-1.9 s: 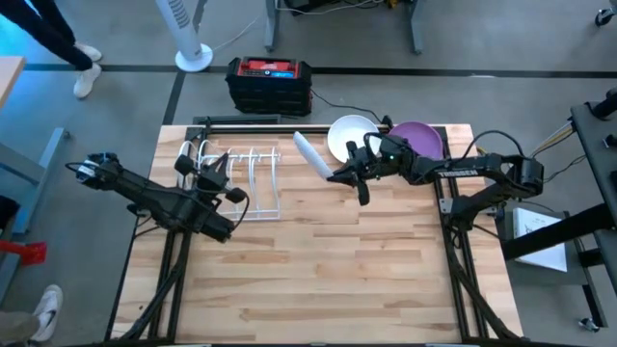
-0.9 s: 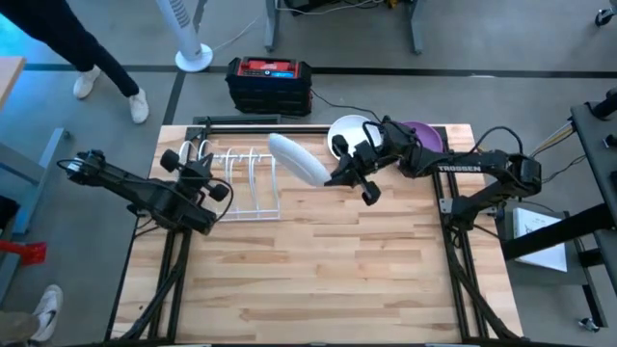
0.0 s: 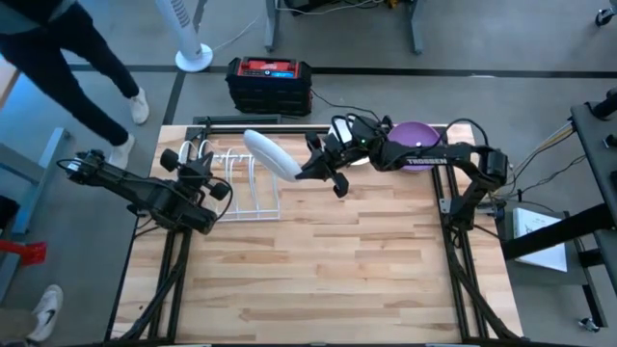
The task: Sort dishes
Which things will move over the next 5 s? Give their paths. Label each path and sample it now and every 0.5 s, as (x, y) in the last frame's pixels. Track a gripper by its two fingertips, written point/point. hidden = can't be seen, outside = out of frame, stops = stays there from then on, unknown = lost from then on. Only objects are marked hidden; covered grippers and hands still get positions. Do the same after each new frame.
white plate: (273, 156) (273, 156) (273, 150) (275, 132) (272, 134) (273, 147) (286, 180) (292, 194) (285, 178) (274, 156) (276, 138)
left gripper: (210, 151)/(213, 152) (211, 150)/(214, 151) (210, 145)/(213, 146) (210, 145)/(213, 146) (210, 145)/(213, 146) (212, 146)/(215, 147) (228, 163)/(230, 165) (238, 174)/(240, 176) (237, 172)/(239, 175) (234, 168)/(236, 171) (230, 162)/(233, 164)
right gripper: (294, 178)/(296, 175) (294, 178)/(296, 175) (292, 174)/(294, 172) (284, 158)/(286, 155) (283, 163)/(285, 160) (291, 173)/(293, 170) (314, 194)/(316, 191) (325, 203)/(326, 200) (312, 193)/(313, 190) (292, 175)/(294, 173) (284, 166)/(286, 164)

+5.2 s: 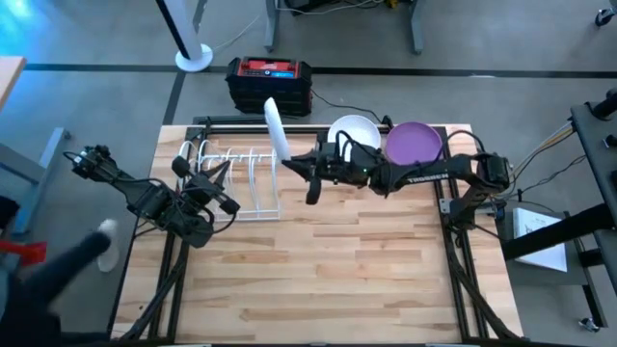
white plate: (277, 130) (266, 141) (261, 146) (259, 146) (258, 146) (258, 146) (258, 148) (256, 151) (258, 163) (261, 173) (262, 175)
right gripper: (281, 163)/(282, 160) (273, 173)/(274, 170) (267, 178)/(269, 176) (265, 179)/(267, 176) (264, 179)/(266, 176) (264, 179)/(266, 176) (262, 181)/(264, 178) (258, 182)/(260, 179) (257, 192)/(259, 189) (257, 200)/(259, 197) (258, 202)/(260, 199)

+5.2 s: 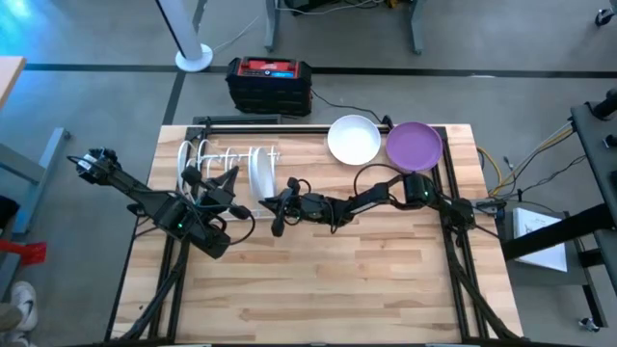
right gripper: (258, 203)/(260, 200) (258, 204)/(260, 201) (257, 207)/(261, 199) (256, 208)/(262, 196) (256, 206)/(264, 192) (258, 204)/(265, 186) (285, 183)/(293, 166) (324, 162)/(334, 146) (341, 162)/(349, 145) (350, 163)/(357, 149) (353, 165)/(359, 152)

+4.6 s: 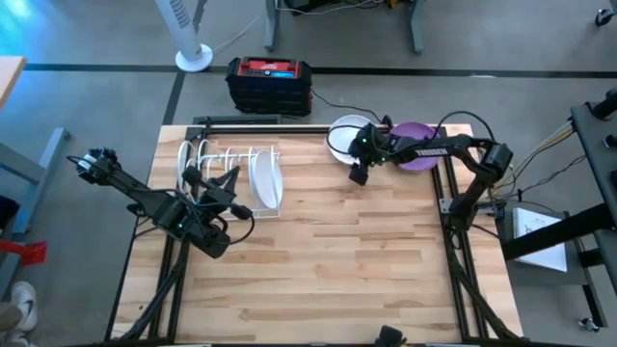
white plate: (354, 140) (354, 140) (355, 141) (358, 135) (335, 126) (311, 118) (282, 121) (254, 125) (238, 134) (225, 142) (225, 146)
left gripper: (237, 165)/(240, 167) (237, 165)/(240, 167) (237, 165)/(240, 167) (237, 165)/(240, 167) (237, 165)/(240, 167) (237, 165)/(240, 167) (234, 177)/(237, 179) (231, 189)/(233, 192) (225, 184)/(227, 187) (220, 179)/(222, 182) (217, 175)/(219, 178)
right gripper: (352, 164)/(359, 149) (353, 165)/(359, 152) (354, 162)/(356, 158) (353, 157)/(355, 153) (336, 151)/(338, 147) (319, 145)/(321, 142) (287, 151)/(289, 148) (255, 158)/(257, 155) (236, 168)/(238, 165) (220, 176)/(223, 173) (219, 180)/(222, 177)

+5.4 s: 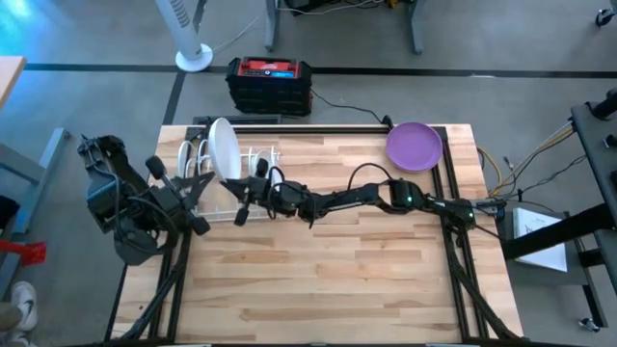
white plate: (225, 150) (229, 156) (233, 162) (236, 169) (238, 173) (240, 178) (242, 182) stops
left gripper: (214, 171)/(216, 173) (214, 170)/(215, 173) (214, 171)/(216, 174) (215, 173)/(217, 175) (215, 173)/(217, 175) (216, 173)/(218, 175) (218, 177)/(220, 180) (221, 181)/(223, 184) stops
right gripper: (219, 183)/(222, 180) (223, 186)/(226, 183) (226, 191)/(229, 188) (229, 195)/(231, 192) (229, 199)/(232, 197) (230, 204)/(233, 201) (232, 208)/(235, 205) (234, 211)/(237, 208) (235, 212)/(239, 208) stops

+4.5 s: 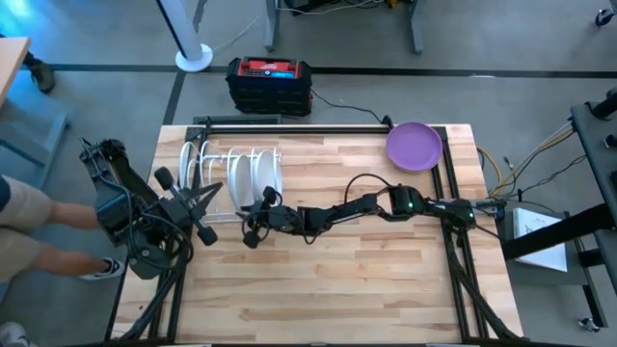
white plate: (244, 184) (244, 185) (245, 185) (245, 185) (247, 186) (249, 186) (251, 186) (254, 185) stops
right gripper: (235, 214)/(241, 207) (235, 216)/(241, 207) (234, 218)/(242, 206) (234, 218)/(242, 206) (234, 216)/(243, 204) (235, 216)/(243, 202) (236, 218)/(243, 201) (237, 219)/(245, 200) (241, 214)/(249, 195) (249, 210)/(257, 190) (280, 199)/(289, 177)

